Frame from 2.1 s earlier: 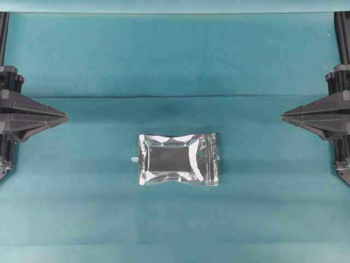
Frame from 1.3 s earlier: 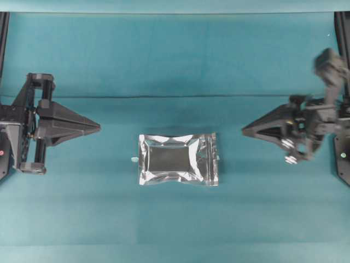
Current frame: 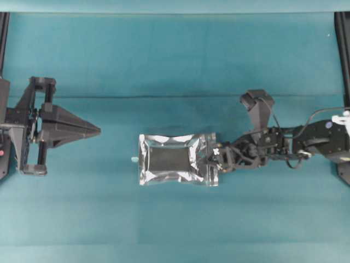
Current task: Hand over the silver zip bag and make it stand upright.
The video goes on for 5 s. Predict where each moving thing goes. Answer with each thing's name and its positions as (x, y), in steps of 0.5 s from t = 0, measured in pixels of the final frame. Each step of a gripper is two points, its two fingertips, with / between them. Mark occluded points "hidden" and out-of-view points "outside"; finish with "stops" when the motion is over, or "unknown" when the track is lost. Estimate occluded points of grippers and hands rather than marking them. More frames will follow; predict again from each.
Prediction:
silver zip bag: (178, 159) (178, 159) (178, 159) (178, 159) (177, 159) (177, 159) (176, 160) (172, 161) (174, 152) (175, 143) (176, 137)
left gripper: (101, 130)/(101, 133) (101, 131)/(101, 134) (100, 132)/(100, 135) (100, 122)/(98, 146) (101, 117)/(98, 148) (101, 118)/(98, 148) (101, 118)/(98, 148) (101, 118)/(97, 148) (99, 117)/(96, 148) (98, 117)/(95, 148) (96, 116)/(93, 147)
right gripper: (203, 158)/(206, 161) (191, 160)/(194, 163) (190, 160)/(192, 163) (190, 160)/(192, 163) (190, 160)/(192, 162) (191, 160)/(192, 162) (190, 160)/(191, 162) (185, 157)/(186, 160) (183, 148)/(184, 151) (181, 139)/(182, 142) (179, 132)/(180, 135)

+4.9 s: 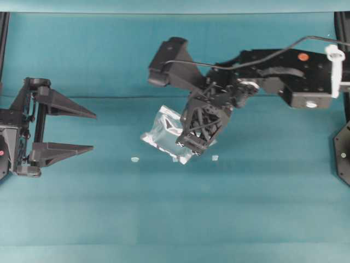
silver zip bag: (176, 136) (177, 139) (177, 142) stops
left gripper: (97, 116)/(94, 147) (94, 116)/(91, 147) (91, 115)/(88, 146) (90, 115)/(87, 146) (89, 116)/(86, 146) (90, 127)/(89, 156) (97, 133)/(97, 160) (116, 133)/(116, 159) (143, 131)/(144, 157) (160, 130)/(162, 155) (167, 129)/(169, 155)
right gripper: (179, 132)/(180, 135) (180, 134)/(180, 136) (180, 135)/(180, 138) (180, 137)/(180, 140) (180, 139)/(180, 142) stops

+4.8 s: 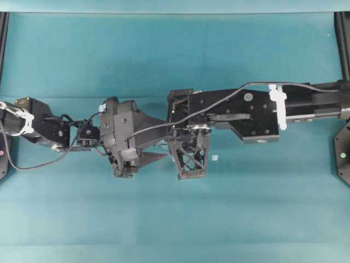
left gripper: (166, 129)/(168, 155) (170, 129)/(172, 156) (174, 131)/(177, 158) (172, 133)/(180, 153) (171, 134)/(181, 151) stops
right gripper: (181, 141)/(182, 144) (182, 140)/(182, 143) (182, 140)/(182, 143) (182, 140)/(182, 143) (182, 140)/(182, 142) (180, 136)/(181, 145) (178, 129)/(179, 150) (178, 122)/(179, 153) (188, 116)/(187, 150) (210, 113)/(210, 148) (238, 112)/(239, 147)

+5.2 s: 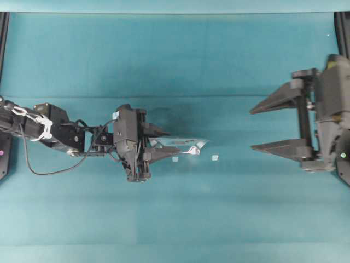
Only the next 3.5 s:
right gripper: (250, 112)/(250, 147) (262, 113)/(262, 148) (264, 114)/(265, 148) stops

